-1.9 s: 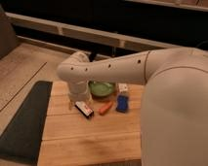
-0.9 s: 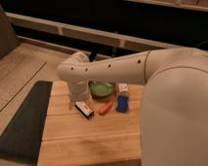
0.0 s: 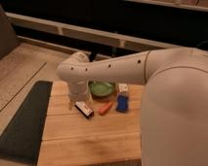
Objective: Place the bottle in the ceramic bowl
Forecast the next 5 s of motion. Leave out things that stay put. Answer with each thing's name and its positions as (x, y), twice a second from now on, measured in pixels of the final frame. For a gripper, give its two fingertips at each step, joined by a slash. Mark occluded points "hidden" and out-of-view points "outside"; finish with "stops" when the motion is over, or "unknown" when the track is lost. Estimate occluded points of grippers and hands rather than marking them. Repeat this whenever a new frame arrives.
robot's right gripper: (72, 109)/(92, 107) (72, 109)/(92, 107) (80, 107)/(99, 106) (79, 107)/(99, 106) (79, 107)/(99, 106) (79, 107)/(99, 106) (79, 107)/(99, 106) (80, 106)/(100, 105) (96, 99)/(116, 100) (112, 96)/(132, 98) (123, 86)/(143, 89)

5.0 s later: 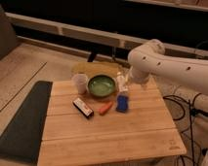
robot's right gripper: (123, 86)/(143, 89) (132, 79)/(150, 81) (133, 78)/(151, 79) (124, 77)/(141, 77) (127, 71)/(144, 70) (124, 73)/(139, 71) (122, 75)/(137, 74) (120, 78)/(133, 76) (119, 80)/(132, 77) (117, 80)/(131, 78) (116, 79)/(129, 78)

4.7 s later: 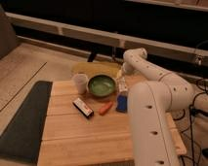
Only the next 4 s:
clear plastic bottle with white label: (123, 84) (123, 84) (123, 84) (123, 82) (122, 77) (120, 73) (113, 76) (106, 79) (102, 82)
robot's right gripper: (117, 79)/(130, 78) (115, 79)/(128, 78) (116, 81)/(129, 80) (119, 83)/(124, 83) (121, 76)/(122, 76) (118, 70)/(120, 70) (110, 73)/(111, 73) (100, 77)/(105, 76) (93, 80)/(106, 77)

